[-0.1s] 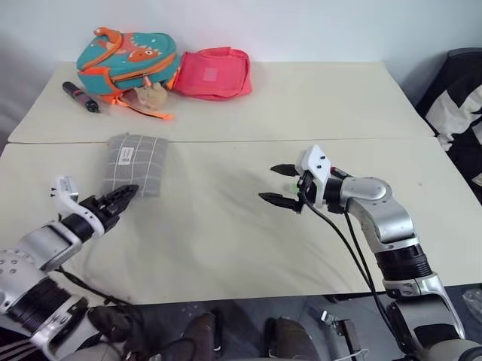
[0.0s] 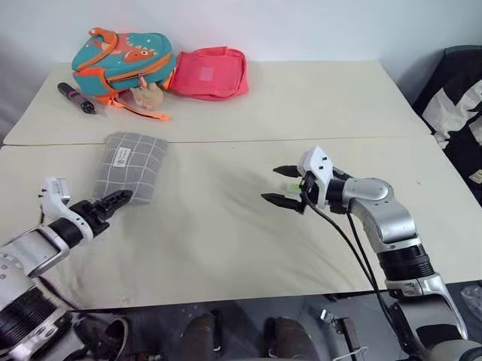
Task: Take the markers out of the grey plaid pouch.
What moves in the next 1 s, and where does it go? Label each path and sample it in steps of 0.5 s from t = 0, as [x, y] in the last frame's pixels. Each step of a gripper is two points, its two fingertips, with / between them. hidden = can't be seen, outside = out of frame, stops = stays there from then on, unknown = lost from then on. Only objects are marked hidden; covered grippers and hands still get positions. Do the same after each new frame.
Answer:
grey plaid pouch: [131, 168] [125, 171] [122, 173]
left gripper: [130, 190]/[133, 193] [129, 220]/[154, 240] [133, 213]/[160, 235]
right gripper: [273, 170]/[261, 195] [326, 159]/[307, 179] [340, 153]/[317, 169]

